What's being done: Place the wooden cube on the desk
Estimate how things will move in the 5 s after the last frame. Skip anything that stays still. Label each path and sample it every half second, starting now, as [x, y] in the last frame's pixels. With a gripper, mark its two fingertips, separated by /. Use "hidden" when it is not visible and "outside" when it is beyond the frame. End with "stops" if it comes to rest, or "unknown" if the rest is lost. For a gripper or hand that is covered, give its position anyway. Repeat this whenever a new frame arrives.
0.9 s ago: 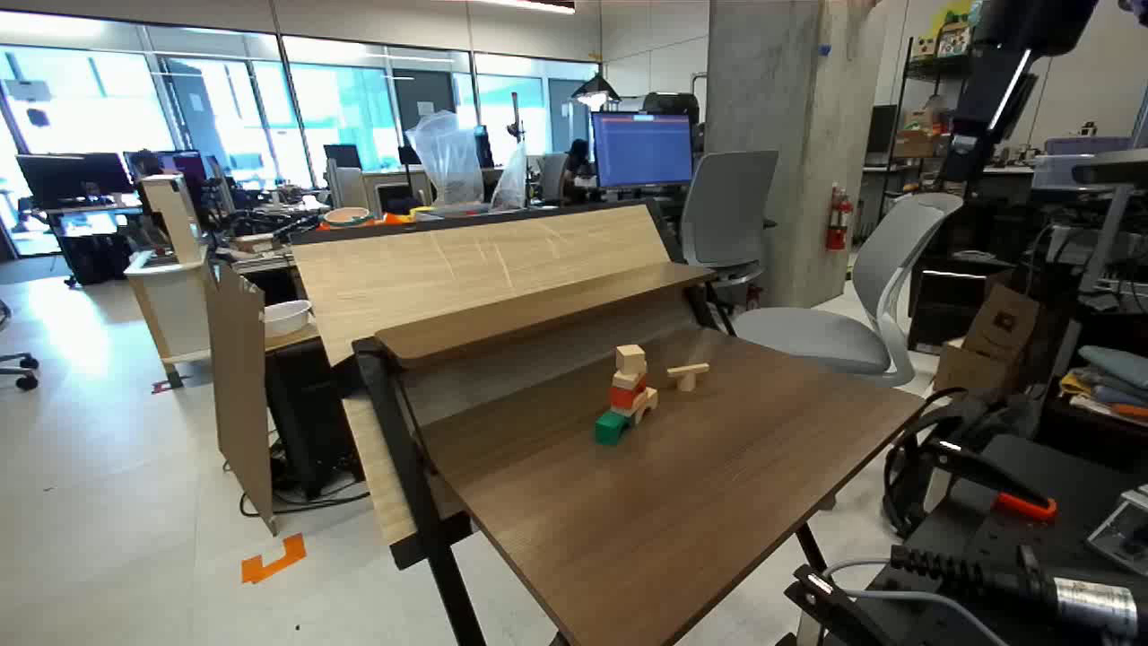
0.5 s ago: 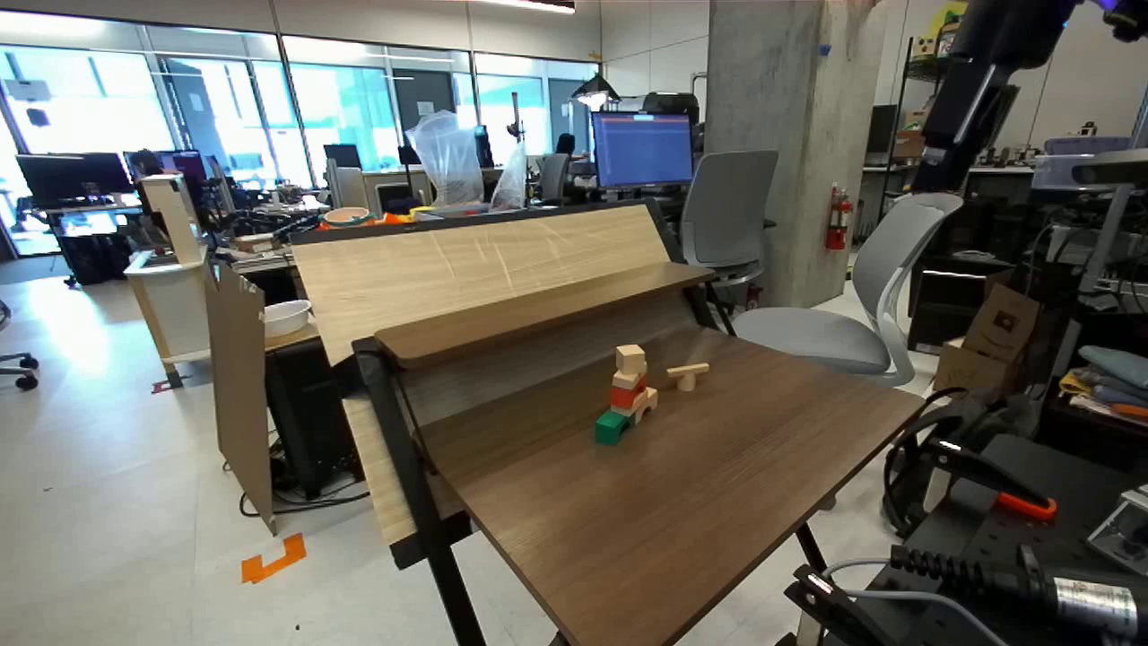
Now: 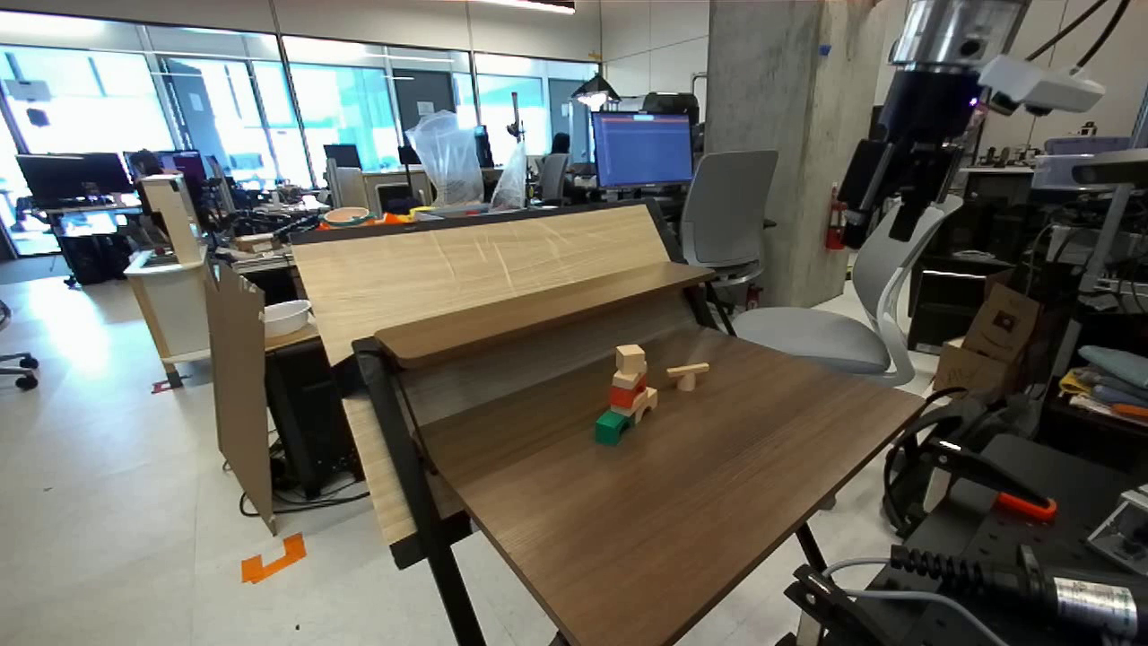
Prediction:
gripper: [896, 241]/[851, 248] [836, 296]/[776, 299] [768, 303]/[707, 301] [729, 313]/[670, 311] [702, 320]/[644, 317] [683, 327]/[626, 324] [672, 337]/[614, 334] [663, 339]/[604, 337] [656, 345]/[601, 343] [641, 360]/[618, 360] [644, 358]/[622, 358]

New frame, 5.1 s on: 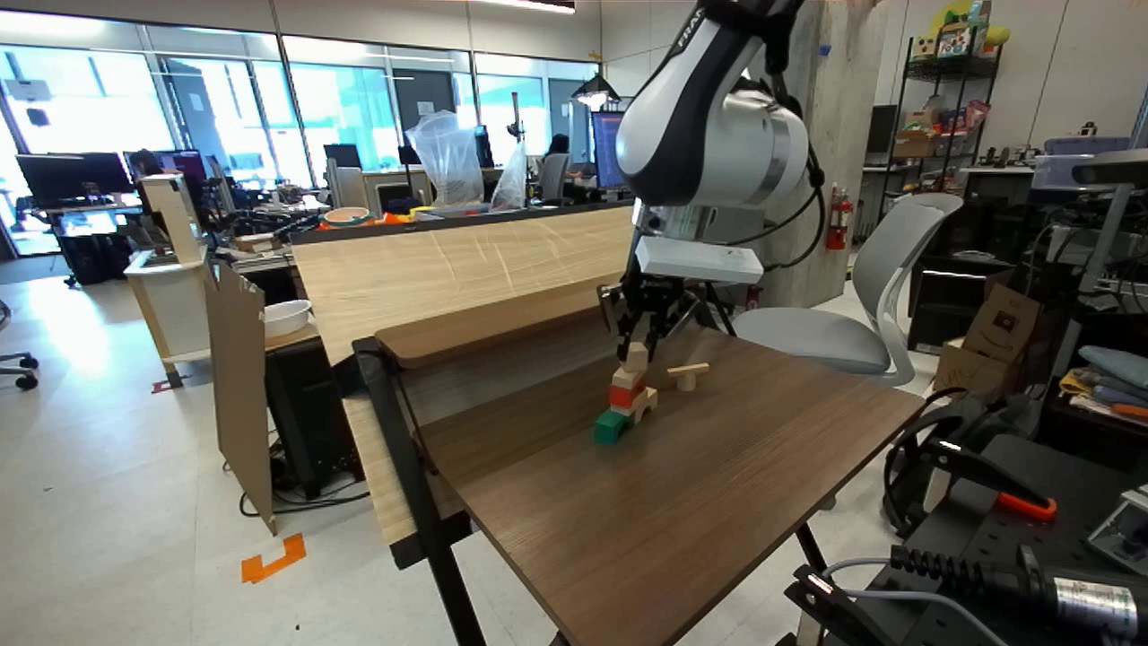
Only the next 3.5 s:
light wooden cube: [637, 357] [656, 336] [697, 314] [730, 313] [730, 343] [723, 358] [721, 365] [721, 370]
gripper: [645, 357]/[623, 356] [662, 338]/[641, 337] [709, 312]/[689, 310] [742, 314]/[722, 310] [742, 351]/[722, 347] [734, 360]/[715, 356] [739, 363]/[710, 356] [743, 335]/[694, 325]

